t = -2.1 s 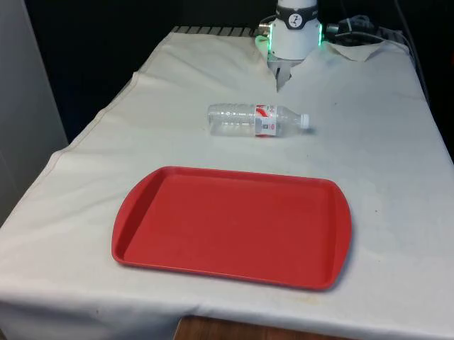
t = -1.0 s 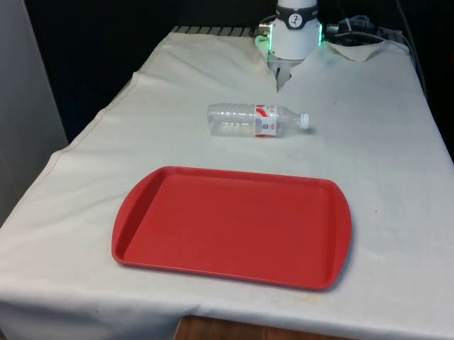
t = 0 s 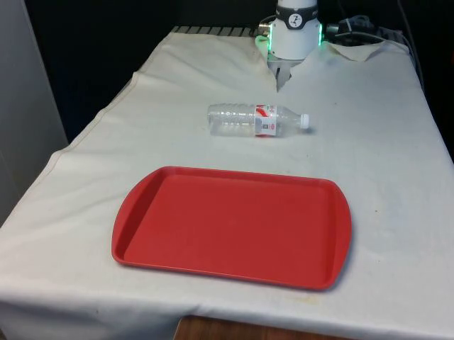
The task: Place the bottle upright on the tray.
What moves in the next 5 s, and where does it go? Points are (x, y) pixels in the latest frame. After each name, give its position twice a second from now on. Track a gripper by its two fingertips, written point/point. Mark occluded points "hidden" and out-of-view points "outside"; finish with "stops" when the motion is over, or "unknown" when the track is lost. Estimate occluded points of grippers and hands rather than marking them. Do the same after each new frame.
black two-finger robot gripper: outside outside outside (286, 12)/(332, 11) (281, 20)/(327, 19) (277, 26)/(322, 24) (273, 30)/(316, 27) (269, 33)/(310, 29) (265, 36)/(305, 31) (264, 40)/(300, 34) (262, 44)/(295, 37)

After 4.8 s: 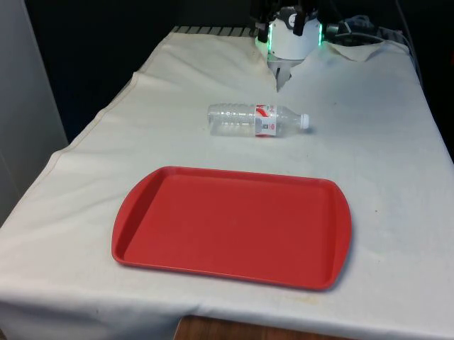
black two-finger robot gripper: (262, 42)/(297, 35) (261, 46)/(293, 39) (259, 51)/(288, 43) (257, 54)/(283, 45) (256, 57)/(278, 47) (253, 59)/(272, 49) (255, 62)/(270, 51) (256, 64)/(269, 54) (260, 72)/(270, 59) (264, 79)/(271, 64) (269, 90)/(272, 73)

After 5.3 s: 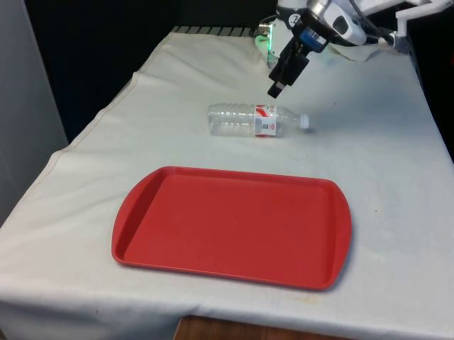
black two-finger robot gripper: (272, 96)/(272, 78) (283, 106)/(281, 88) (280, 109)/(278, 90) (273, 109)/(272, 90) (267, 110)/(267, 90) (263, 113)/(266, 95) (262, 119)/(265, 100) (261, 125)/(265, 106) (260, 127)/(265, 109) (258, 124)/(263, 111) (256, 119)/(261, 110)

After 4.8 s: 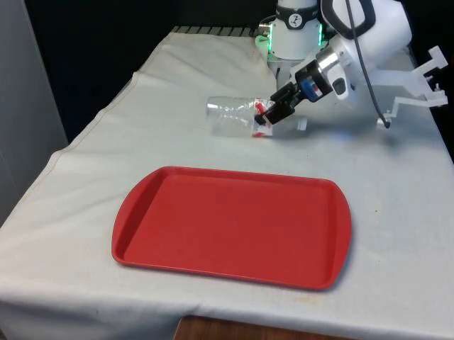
clear plastic water bottle: (253, 117) (251, 110) (248, 108) (246, 105) (242, 103) (236, 102) (232, 106) (228, 103) (226, 97) (224, 92) (222, 87)
black two-finger robot gripper: (257, 120)/(262, 112) (254, 115)/(259, 107) (251, 112)/(257, 105) (249, 109)/(255, 102) (244, 107)/(251, 101) (238, 105)/(247, 101) (234, 108)/(243, 105) (230, 106)/(240, 103) (228, 98)/(239, 97) (226, 93)/(237, 93) (224, 87)/(236, 88)

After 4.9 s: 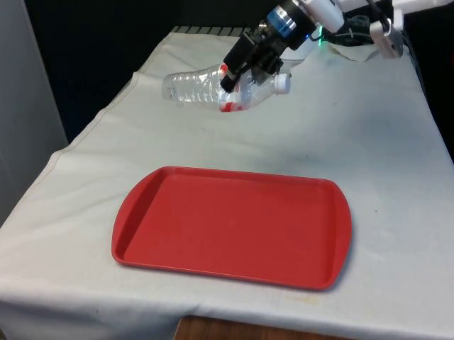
clear plastic water bottle: (222, 88) (220, 83) (220, 81) (220, 82) (220, 85) (219, 89) (216, 93) (215, 96) (216, 99) (216, 103) (216, 106)
black two-finger robot gripper: (224, 88)/(236, 89) (222, 82)/(234, 84) (221, 79)/(233, 83) (221, 80)/(233, 85) (220, 82)/(233, 87) (219, 85)/(232, 92) (215, 88)/(228, 96) (211, 91)/(226, 100) (210, 95)/(225, 104) (209, 99)/(225, 108) (208, 103)/(225, 111)

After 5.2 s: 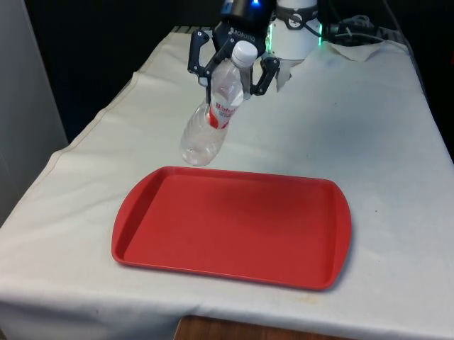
clear plastic water bottle: (217, 107) (217, 112) (218, 116) (216, 120) (212, 127) (208, 133) (207, 136) (208, 141) (210, 148) (212, 156) (214, 162)
black two-finger robot gripper: (209, 103)/(226, 112) (208, 108)/(226, 116) (208, 113)/(227, 120) (204, 118)/(226, 124) (201, 123)/(223, 129) (195, 130)/(218, 135) (194, 132)/(217, 138) (195, 136)/(218, 142) (196, 143)/(219, 148) (198, 150)/(221, 156) (199, 156)/(222, 161)

